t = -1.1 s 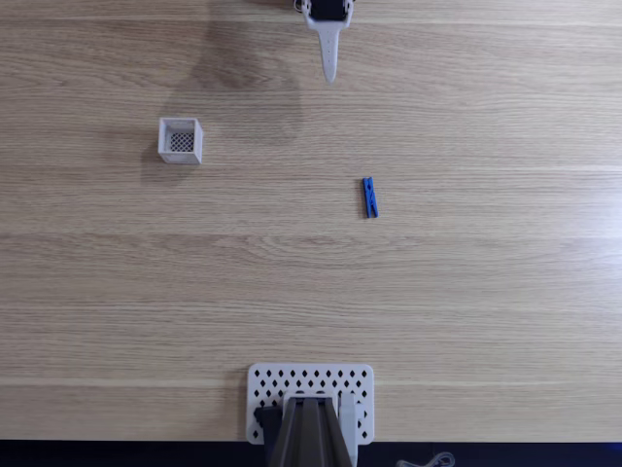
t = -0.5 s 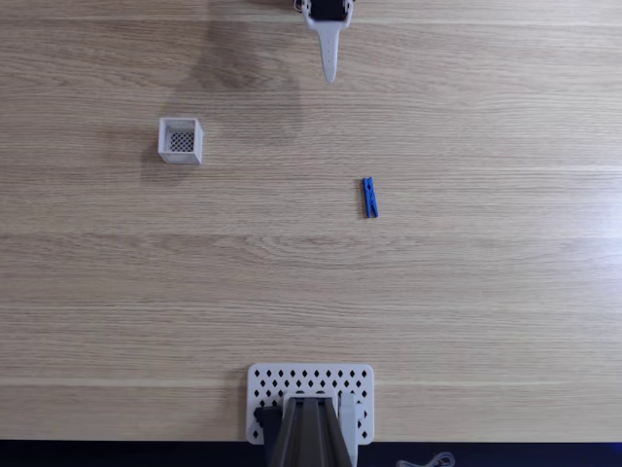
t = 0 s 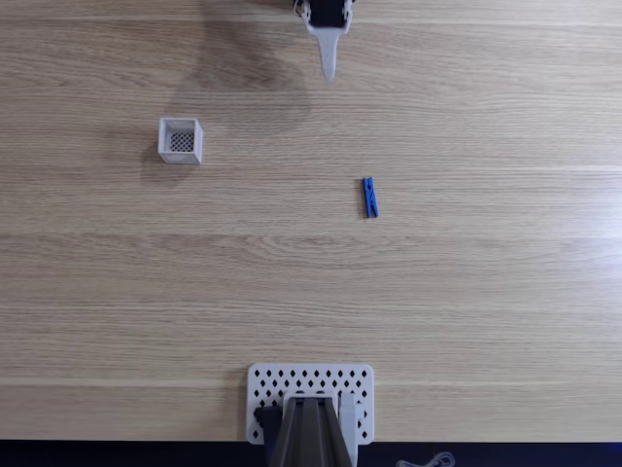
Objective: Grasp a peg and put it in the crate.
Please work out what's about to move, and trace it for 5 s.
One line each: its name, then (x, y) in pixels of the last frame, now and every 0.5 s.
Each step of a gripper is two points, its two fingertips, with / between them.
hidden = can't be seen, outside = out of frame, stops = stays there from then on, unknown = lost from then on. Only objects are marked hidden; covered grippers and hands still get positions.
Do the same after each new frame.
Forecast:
blue clothes peg: (370, 197) (370, 197) (370, 197) (370, 197) (370, 197) (370, 197) (370, 197) (367, 193) (306, 176) (203, 152) (163, 135)
gripper: (328, 79)/(328, 79) (328, 83)/(328, 83) (340, 119)/(340, 119) (361, 157)/(364, 157) (375, 171)/(399, 168) (358, 189)/(382, 188) (355, 191)/(378, 190) (354, 188)/(359, 187) (307, 169)/(312, 170) (188, 137)/(192, 140) (175, 129)/(178, 132)

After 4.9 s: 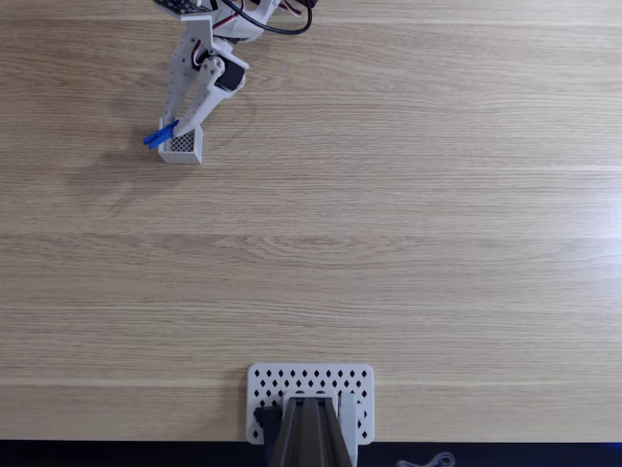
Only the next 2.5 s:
blue clothes peg: (161, 134) (169, 137) (177, 144) stops
gripper: (175, 129)/(178, 132) (180, 132)/(184, 134) (179, 134)/(188, 141) (178, 132)/(179, 133) (258, 130)/(258, 130) (330, 93)/(330, 93)

